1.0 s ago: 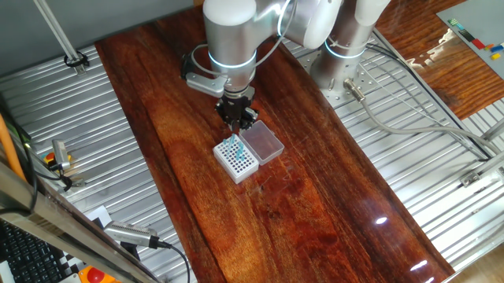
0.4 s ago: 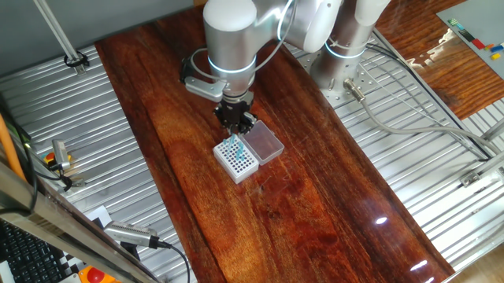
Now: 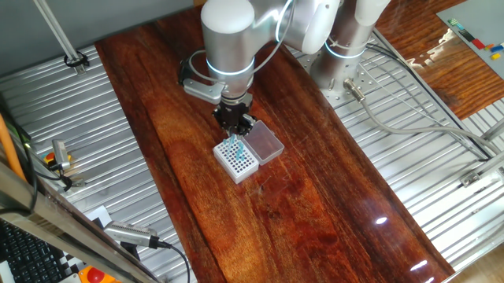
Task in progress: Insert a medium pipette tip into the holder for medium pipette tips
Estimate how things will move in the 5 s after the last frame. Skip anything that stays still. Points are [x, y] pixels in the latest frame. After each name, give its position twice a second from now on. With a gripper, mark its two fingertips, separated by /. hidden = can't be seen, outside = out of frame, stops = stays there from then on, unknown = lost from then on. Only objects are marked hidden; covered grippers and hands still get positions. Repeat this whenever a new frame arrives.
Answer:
blue pipette tip: [230, 142] [230, 142] [230, 143] [229, 144] [228, 145] [228, 148] [227, 152] [227, 155] stops
gripper: [239, 137]/[233, 135] [238, 137]/[233, 135] [236, 137]/[235, 137] [234, 138]/[233, 138] [232, 139]/[231, 139] [230, 142]/[229, 141] [229, 146]/[228, 145] [229, 150]/[227, 149] [231, 150]/[225, 147] [230, 142]/[222, 139] [231, 143]/[220, 139]

